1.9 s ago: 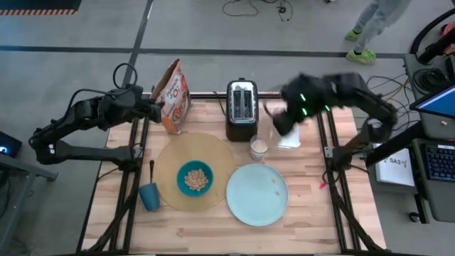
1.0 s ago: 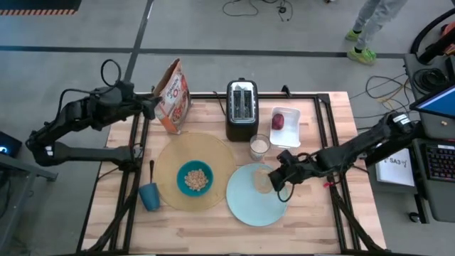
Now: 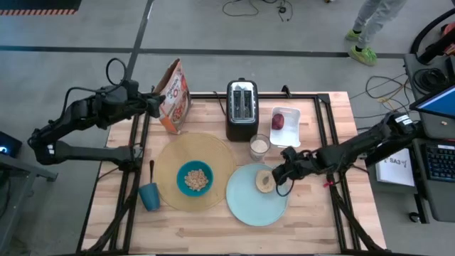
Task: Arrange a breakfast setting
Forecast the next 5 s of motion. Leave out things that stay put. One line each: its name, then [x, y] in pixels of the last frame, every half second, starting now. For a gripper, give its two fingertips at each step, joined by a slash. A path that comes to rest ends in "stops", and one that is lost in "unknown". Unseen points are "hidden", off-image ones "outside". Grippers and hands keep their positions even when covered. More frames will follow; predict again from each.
dark red fruit: [278, 122] [278, 122] [278, 122] [278, 122] [278, 122] [280, 122] [284, 122] [287, 122] stops
robot's left gripper: [158, 94]/[164, 96] [160, 91]/[166, 93] [166, 91]/[172, 92] stops
robot's right gripper: [273, 171]/[276, 169] [283, 123]/[293, 123] [278, 117]/[288, 117] [273, 116]/[284, 117] [273, 119]/[283, 119] [276, 118]/[281, 118] [280, 113]/[284, 113] [281, 118]/[288, 118] [279, 119]/[291, 116] [280, 121]/[291, 116] [279, 124]/[288, 118]

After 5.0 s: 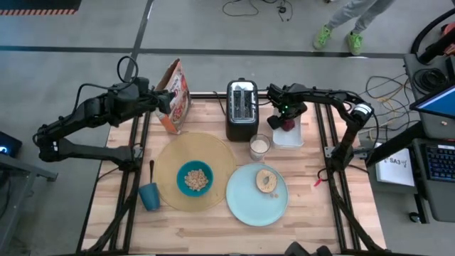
dark red fruit: [287, 124] [289, 120] hidden hidden hidden hidden hidden [279, 198] stops
robot's left gripper: [168, 91]/[174, 93] [168, 91]/[174, 92] [177, 108]/[181, 112] [177, 156]/[179, 162] [160, 184]/[166, 188] [156, 185]/[164, 190] [141, 179]/[150, 186] [143, 181]/[151, 186] [146, 181]/[153, 186] [149, 187]/[155, 191] [154, 192]/[155, 193]
robot's right gripper: [279, 124]/[288, 118] [283, 114]/[291, 110] [280, 135]/[288, 134] [279, 203]/[288, 200] [271, 200]/[279, 194] [266, 198]/[275, 189] [265, 195]/[275, 185] [266, 179]/[276, 171] stops

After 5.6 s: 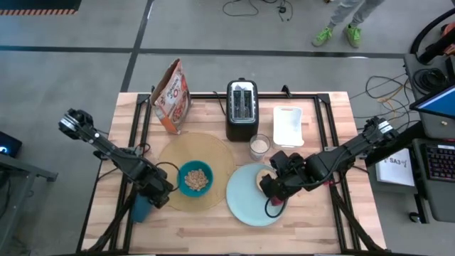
blue cup: [141, 208] [140, 203] [139, 199] [139, 196] hidden hidden hidden hidden hidden [141, 193] [141, 193]
robot's left gripper: [147, 196]/[153, 201] [145, 201]/[147, 205] [147, 203]/[147, 203] [155, 185]/[155, 185] [153, 188]/[153, 188] [152, 193]/[153, 194] [149, 195]/[155, 198] [146, 193]/[154, 197] [154, 177]/[161, 182] [167, 157]/[168, 161] [171, 153]/[171, 161]
robot's right gripper: [263, 178]/[273, 169] [262, 176]/[273, 167] [262, 176]/[273, 167] [262, 175]/[272, 166] [262, 173]/[272, 165] [261, 173]/[272, 164] [261, 173]/[272, 164] [261, 172]/[272, 163] [261, 168]/[272, 160] [266, 157]/[276, 147] [270, 125]/[282, 118]

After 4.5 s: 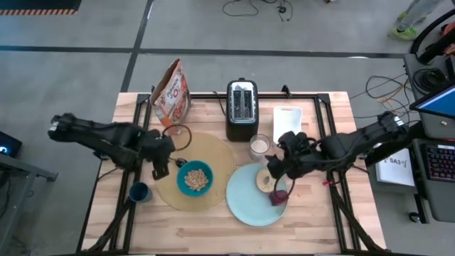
dark metal spoon: [171, 158] [171, 158] [171, 157] [172, 156] [175, 153] [178, 148] [176, 151] [173, 162] stops
robot's left gripper: [167, 157]/[168, 161] [171, 153]/[171, 161] [176, 154]/[175, 162] [175, 156]/[174, 163] [175, 159]/[175, 159] [184, 146]/[184, 146] [178, 148]/[178, 148] [176, 159]/[176, 159] [174, 159]/[176, 159] [187, 146]/[187, 148] [176, 129]/[176, 129]
robot's right gripper: [266, 157]/[276, 147] [270, 125]/[282, 118] [268, 116]/[280, 110] [268, 116]/[280, 110] [268, 116]/[280, 110] [268, 116]/[279, 110] [267, 117]/[279, 111] [267, 118]/[278, 111] [267, 118]/[279, 111] [261, 122]/[271, 112] [267, 131]/[273, 118]

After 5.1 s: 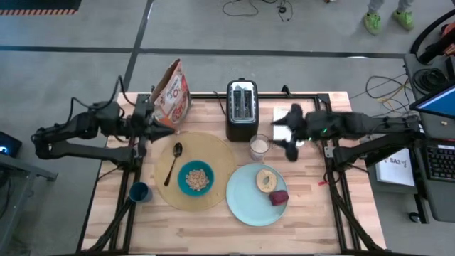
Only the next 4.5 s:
robot's left gripper: [175, 130]/[175, 130] [167, 130]/[167, 130] [173, 138]/[173, 138] [180, 144]/[180, 144] [182, 145]/[182, 146] stops
robot's right gripper: [268, 137]/[271, 123] [293, 129]/[294, 115] [312, 131]/[314, 115] [292, 137]/[296, 124] [288, 138]/[293, 126] stops

